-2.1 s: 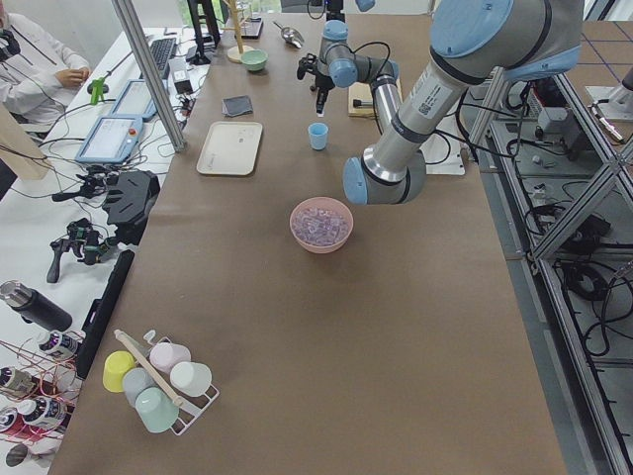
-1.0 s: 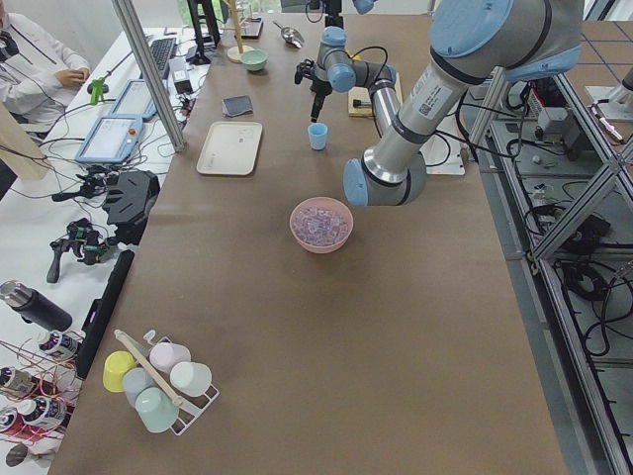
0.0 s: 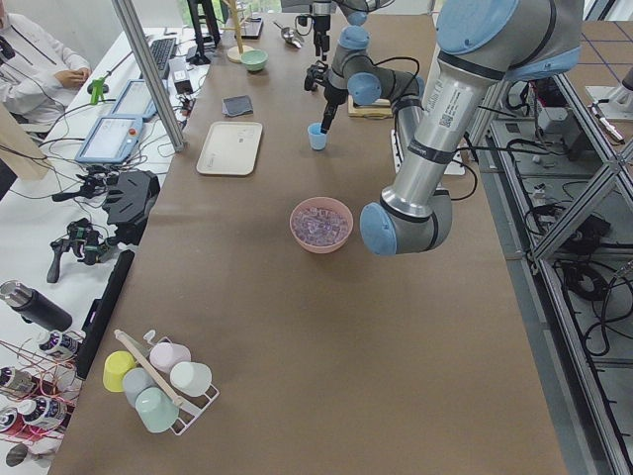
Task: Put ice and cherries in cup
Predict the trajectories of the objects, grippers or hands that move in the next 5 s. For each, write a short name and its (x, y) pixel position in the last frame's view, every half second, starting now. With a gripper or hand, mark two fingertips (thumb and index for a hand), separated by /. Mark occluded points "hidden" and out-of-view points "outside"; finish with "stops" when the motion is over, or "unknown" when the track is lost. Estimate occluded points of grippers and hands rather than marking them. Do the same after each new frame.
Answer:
robot's left gripper: (323, 134)/(329, 117) (320, 150)/(329, 132) (320, 152)/(328, 134) (320, 153)/(328, 135) (319, 154)/(327, 135) (318, 154)/(327, 137) (303, 175)/(316, 158) (281, 198)/(299, 181) (282, 206)/(300, 188) (289, 205)/(307, 186) (289, 203)/(307, 185)
robot's right gripper: (323, 63)/(317, 58) (313, 80)/(307, 73) (314, 86)/(310, 81) (314, 86)/(311, 83) (311, 83)/(311, 83) (309, 79)/(308, 79) (312, 85)/(312, 85) (325, 106)/(325, 106) (333, 116)/(333, 116) (326, 121)/(326, 121) (318, 122)/(318, 122)

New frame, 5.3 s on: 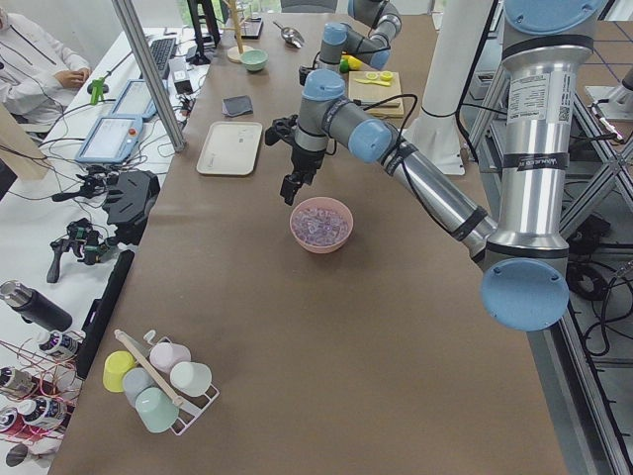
human hand on the left: (80, 71)/(85, 76) (80, 71)/(85, 77) (80, 71)/(84, 77) (79, 72)/(84, 78) (79, 73)/(83, 79) (78, 74)/(83, 79) (53, 53)/(58, 57) (27, 31)/(33, 35) (14, 20)/(20, 23) (15, 20)/(22, 23) (34, 39)/(40, 43)
robot's left gripper: (289, 204)/(307, 186) (283, 221)/(301, 202) (285, 271)/(299, 244) (302, 307)/(313, 276) (302, 314)/(312, 281) (302, 312)/(309, 276) (317, 324)/(320, 286) (326, 331)/(328, 292) (326, 328)/(329, 289) (319, 326)/(323, 288) (315, 324)/(320, 286)
robot's right gripper: (318, 125)/(318, 121) (311, 108)/(310, 98) (303, 58)/(300, 49) (312, 26)/(307, 19) (320, 4)/outside outside outside outside outside stops

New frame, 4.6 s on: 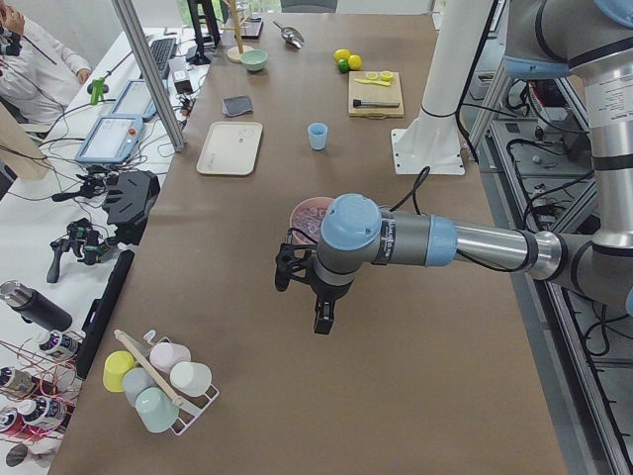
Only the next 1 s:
human hand on the left: (15, 20)/(22, 23) (38, 44)/(44, 48) (62, 68)/(66, 72)
robot's left gripper: (318, 326)/(322, 288) (314, 322)/(319, 285) (308, 314)/(315, 277)

